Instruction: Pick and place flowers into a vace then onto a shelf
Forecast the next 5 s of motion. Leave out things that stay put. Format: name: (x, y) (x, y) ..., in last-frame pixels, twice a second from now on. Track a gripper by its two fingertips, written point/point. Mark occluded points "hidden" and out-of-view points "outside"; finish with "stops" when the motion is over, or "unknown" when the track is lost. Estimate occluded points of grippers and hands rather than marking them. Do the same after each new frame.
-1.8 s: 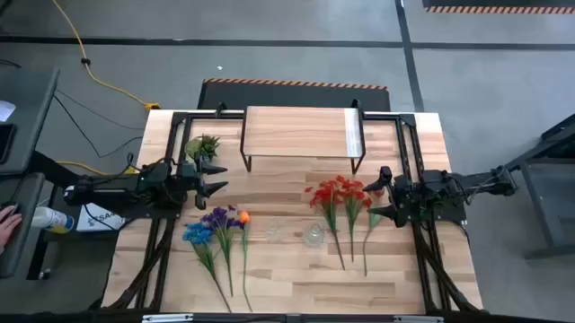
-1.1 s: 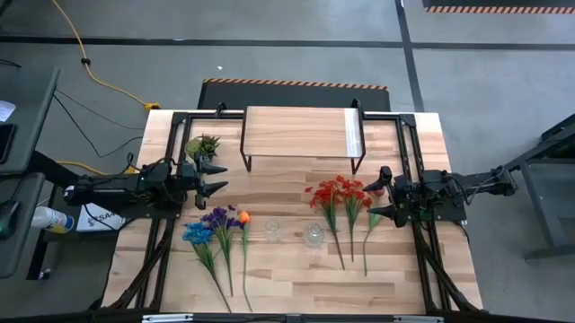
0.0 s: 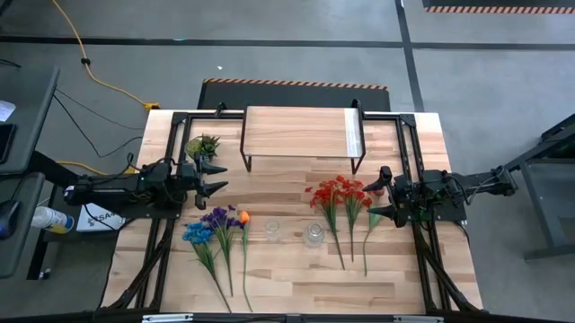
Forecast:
robot's left gripper: (227, 170)/(227, 184) (227, 170)/(227, 184) (227, 173)/(226, 181) (227, 171)/(226, 178) (227, 172)/(226, 177) (218, 162)/(212, 167) (194, 147)/(185, 155) (204, 152)/(197, 158) (216, 212)/(219, 215) (209, 242)/(220, 246) (205, 281)/(219, 282)
robot's right gripper: (367, 209)/(362, 190) (367, 209)/(362, 190) (367, 209)/(362, 190) (367, 209)/(362, 190) (367, 209)/(362, 190) (434, 176)/(417, 155) (470, 193)/(459, 165) (470, 191)/(460, 162) (466, 173)/(453, 147) (454, 153)/(443, 132) (451, 152)/(439, 132)

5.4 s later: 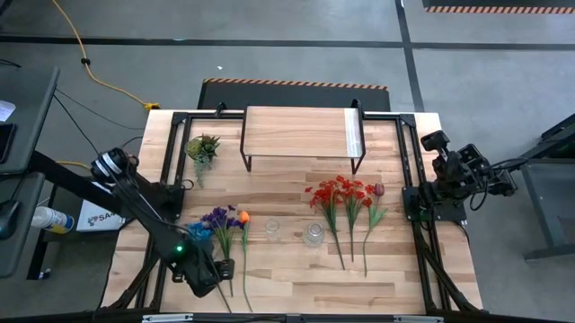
blue flower bunch: (204, 253) (204, 253) (204, 253) (204, 253) (204, 253) (196, 253) (201, 230) (225, 203) (232, 183) (231, 177) (260, 180)
robot's left gripper: (206, 281)/(220, 280) (201, 262)/(215, 260) (198, 263)/(212, 262) (197, 263)/(211, 261) (199, 263)/(204, 263) (192, 263)/(195, 262) (200, 240)/(202, 239) (234, 211)/(236, 211) (240, 188)/(241, 190) (242, 184)/(244, 186) (264, 187)/(266, 188)

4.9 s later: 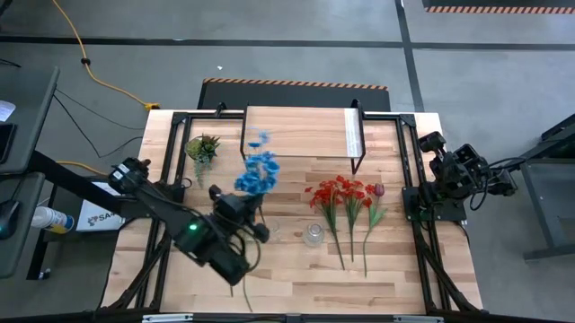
blue flower bunch: (258, 180) (268, 179) (271, 183) (272, 185) (277, 180) (281, 181) (280, 193) (277, 203) stops
robot's left gripper: (262, 189)/(264, 190) (270, 186)/(272, 188) (272, 191)/(274, 193) (272, 193)/(275, 195) (268, 194)/(278, 201) (267, 196)/(278, 205) (267, 202)/(277, 211) (264, 217)/(273, 226) (243, 235)/(252, 243) (211, 256)/(223, 255) (217, 250)/(228, 248)

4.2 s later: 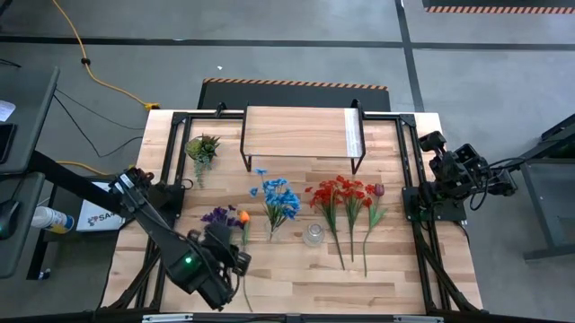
purple flower bunch: (224, 237) (223, 237) (223, 237) (222, 237) (218, 234) (214, 231) (217, 221) (223, 214) (231, 211) (240, 196) (245, 180)
robot's left gripper: (226, 241)/(237, 246) (215, 256)/(227, 255) (217, 252)/(228, 250) (217, 251)/(227, 249) (219, 250)/(222, 249) (214, 248)/(216, 247) (218, 235)/(221, 235) (221, 232)/(224, 232) (229, 235)/(232, 235) (240, 220)/(242, 221) (246, 193)/(249, 195)

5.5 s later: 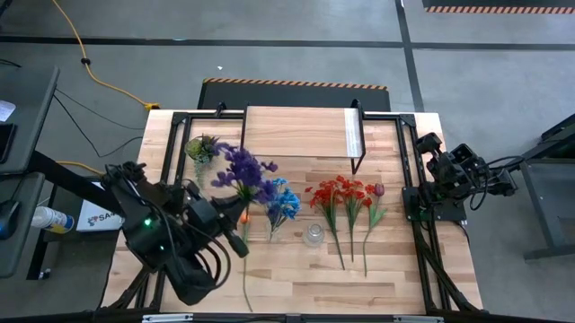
purple flower bunch: (246, 182) (251, 199) (257, 215) (260, 219) (262, 213) (264, 208) (265, 205) stops
robot's left gripper: (250, 192)/(252, 195) (258, 212)/(260, 215) (261, 223)/(263, 226) (265, 213)/(268, 216) (267, 208)/(270, 210) (265, 210)/(268, 212) (265, 210)/(268, 212) (267, 206)/(269, 208) (267, 207)/(270, 209) (268, 206)/(271, 208) (271, 210)/(273, 212)
robot's right gripper: (440, 154)/(427, 135) (441, 153)/(428, 135) (441, 153)/(428, 135) (440, 151)/(427, 133) (440, 151)/(427, 133) (439, 151)/(425, 134) (433, 150)/(421, 133) stops

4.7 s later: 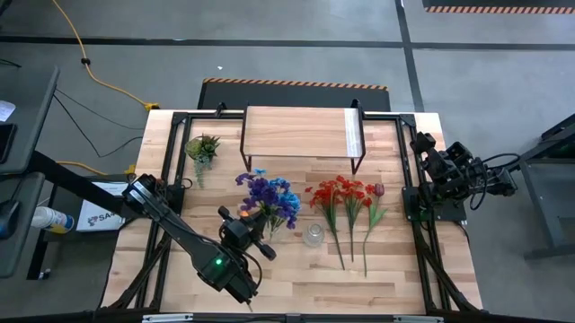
purple flower bunch: (267, 202) (270, 205) (272, 208) (271, 209) (269, 212) (269, 216) (266, 219) (265, 219) (265, 219) (264, 220) (260, 224)
robot's left gripper: (268, 207)/(271, 209) (271, 211)/(274, 213) (270, 212)/(273, 214) (269, 211)/(274, 215) (267, 211)/(274, 216) (265, 210)/(274, 217) (260, 214)/(270, 222) (259, 214)/(269, 222) (259, 214)/(269, 222) (257, 215)/(268, 224) (250, 217)/(268, 233)

